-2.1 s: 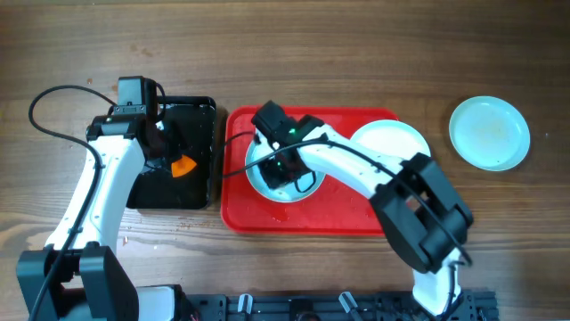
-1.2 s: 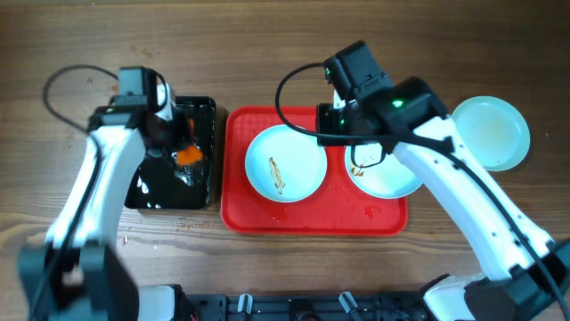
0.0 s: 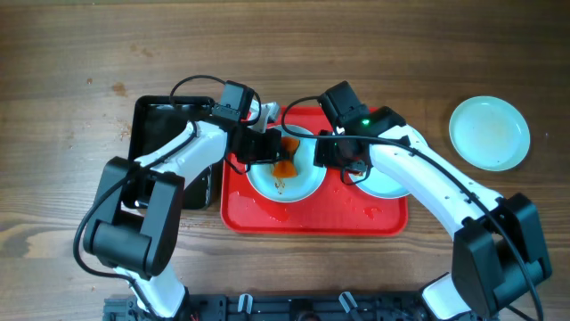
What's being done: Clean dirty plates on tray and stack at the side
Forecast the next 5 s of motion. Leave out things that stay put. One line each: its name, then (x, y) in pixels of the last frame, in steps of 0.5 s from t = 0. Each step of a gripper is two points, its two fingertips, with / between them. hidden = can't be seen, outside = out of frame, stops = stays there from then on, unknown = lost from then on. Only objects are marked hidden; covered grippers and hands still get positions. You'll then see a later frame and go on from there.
orange sponge: (286, 158) (272, 158) (258, 158) (255, 162) (259, 169) (281, 145) (272, 161) (257, 142) (209, 133) (178, 136) (182, 140)
light blue plate: (286, 163) (283, 161) (281, 158) (281, 158) (283, 160) (280, 160) (280, 162) (276, 161) (275, 156) (281, 138) (325, 114)
robot's left gripper: (287, 156)/(287, 156) (285, 160)/(285, 160) (248, 168)/(248, 168) (285, 155)/(285, 155) (251, 167)/(251, 167) (278, 136)/(278, 136) (273, 171)/(273, 171) (245, 138)/(245, 138) (210, 121)/(210, 121) (169, 133)/(169, 133) (170, 133)/(170, 133)
robot's right gripper: (319, 157)/(337, 161) (323, 171)/(324, 171) (318, 171)/(318, 171) (317, 172)/(317, 172) (317, 173)/(318, 173) (317, 173)/(317, 173) (317, 174)/(318, 174) (313, 169)/(313, 170) (311, 166)/(311, 166) (324, 140)/(325, 140) (367, 116)/(368, 116)

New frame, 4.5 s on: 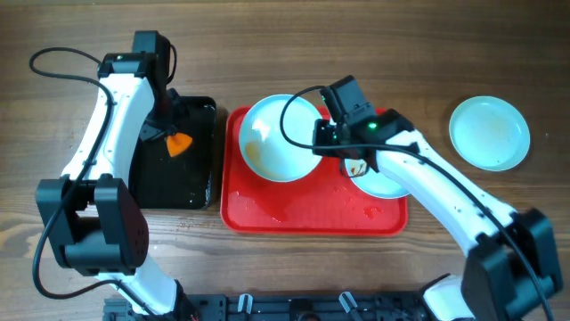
orange sponge: (178, 136) (182, 140) (184, 141) (187, 142) (188, 143) (188, 143) (188, 143) (187, 147) (184, 160) (184, 166) (186, 158)
light blue plate: (281, 138) (325, 114) (319, 106) (294, 104) (358, 99) (485, 107) (485, 130) (489, 130) stops
robot's left gripper: (169, 133)/(169, 133) (170, 133)/(170, 133) (180, 141)/(180, 141) (180, 141)/(180, 141) (180, 142)/(180, 142) (181, 141)/(181, 141) (181, 141)/(181, 141) (180, 143)/(180, 143) (179, 165)/(179, 165) (179, 165)/(179, 165) (179, 154)/(179, 154)
robot's right gripper: (324, 140)/(325, 140) (367, 116)/(368, 116) (370, 64)/(370, 64) (356, 65)/(356, 65) (352, 99)/(353, 99) (526, 143)/(526, 143) (506, 161)/(507, 162) (505, 142)/(521, 176) (450, 93)/(461, 103) (377, 112)/(409, 125) (401, 147)/(426, 160)

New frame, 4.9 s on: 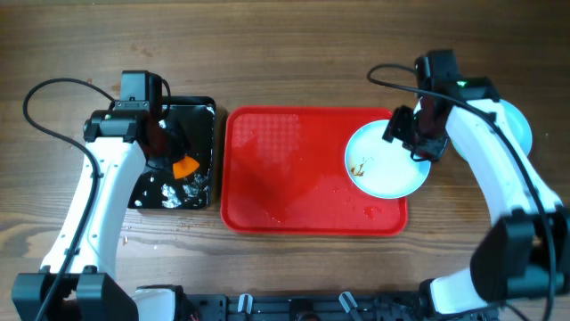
orange sponge: (183, 159) (194, 156) (204, 152) (237, 152) (318, 162) (309, 161) (283, 154) (282, 157) (281, 160) (306, 182) (323, 192)
light blue plate: (387, 159) (370, 154) (352, 150) (334, 148) (320, 156) (316, 156) (310, 156) (309, 161) (308, 165) (311, 172) (311, 172)
robot's left gripper: (177, 154)/(177, 154) (180, 151)/(180, 151) (180, 150)/(180, 150) (235, 149)/(235, 149) (329, 155)/(329, 155) (297, 156)/(297, 156) (310, 142)/(310, 142) (319, 130)/(319, 130) (276, 158)/(276, 158) (326, 202)/(326, 202) (330, 196)/(330, 196)
robot's right gripper: (390, 140)/(416, 152) (425, 153)/(446, 169) (418, 155)/(418, 156) (363, 165)/(363, 165) (359, 168)/(359, 168) (358, 169)/(358, 170) (353, 170)/(353, 170) (354, 172)/(354, 172) (350, 173)/(350, 173) (354, 174)/(354, 174) (344, 175)/(352, 178)

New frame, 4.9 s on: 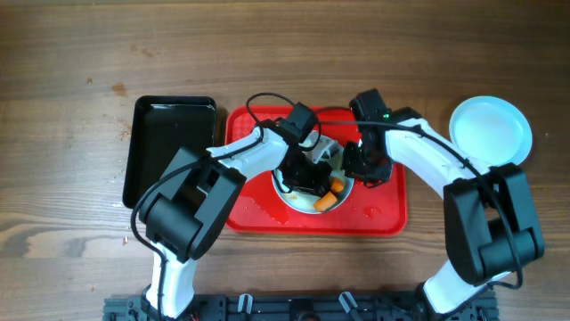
orange sponge: (330, 195) (306, 183) (285, 172) (272, 167) (261, 164) (252, 160) (254, 151) (253, 143) (232, 149) (216, 154) (205, 161)
light blue plate: (313, 174) (308, 166) (306, 162) (305, 161) (305, 161) (305, 160) (305, 160) (305, 160) (305, 160) (303, 158) (304, 149)
robot's left gripper: (330, 196)/(330, 196) (319, 191)/(319, 191) (270, 162)/(270, 162) (221, 150)/(221, 150) (221, 152)/(227, 151) (241, 165)/(256, 160) (245, 147)/(266, 134) (245, 153)/(262, 139) (241, 139)/(241, 139) (209, 149)/(209, 149) (191, 154)/(191, 154)
robot's right gripper: (349, 175)/(358, 178) (343, 177)/(344, 177) (340, 177)/(340, 177) (341, 173)/(342, 173) (356, 159)/(357, 159) (349, 157)/(363, 161) (348, 158)/(362, 161) (348, 158)/(362, 161) (346, 159)/(363, 163) (331, 158)/(345, 162) (338, 156)/(338, 157)

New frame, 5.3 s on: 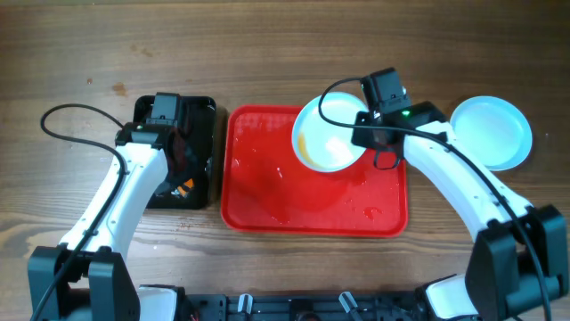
light blue plate: (331, 132) (360, 112) (375, 109) (405, 150) (426, 177) (424, 171) (418, 158) (407, 152) (406, 148) (431, 138) (465, 131)
robot's right gripper: (370, 135)/(370, 135) (409, 109)/(410, 109) (393, 65)/(394, 65) (346, 90)/(350, 89) (426, 133)/(460, 168) (427, 185)/(454, 220) (412, 180)/(428, 208) (416, 190)/(417, 190) (431, 185)/(432, 185) (450, 162)/(450, 162) (506, 181)/(506, 181)

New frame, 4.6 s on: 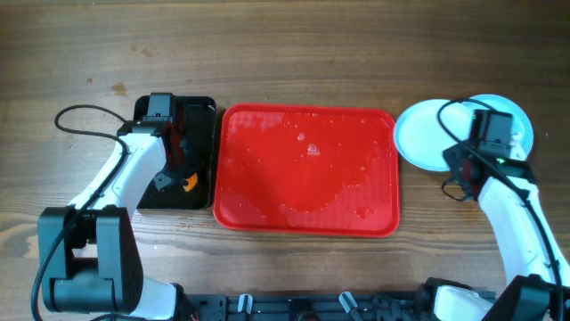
orange sponge: (188, 177) (188, 179) (188, 180) (185, 178) (179, 175) stops
light blue plate: (436, 136) (472, 129) (490, 129) stops
robot's left gripper: (183, 175)/(183, 175) (183, 175)/(183, 175) (183, 178)/(183, 178) (181, 178)/(181, 178) (155, 158)/(194, 136) (109, 143)/(160, 119) (79, 203)/(138, 186) stops
robot's right gripper: (464, 164)/(464, 165) (509, 179)/(510, 179) (506, 156)/(507, 166) (512, 94)/(526, 136) (415, 72)/(448, 99) (439, 63)/(498, 60) (445, 67)/(507, 63) (441, 73)/(501, 68) (442, 74)/(503, 67) (431, 95)/(487, 88) (422, 84)/(478, 74)

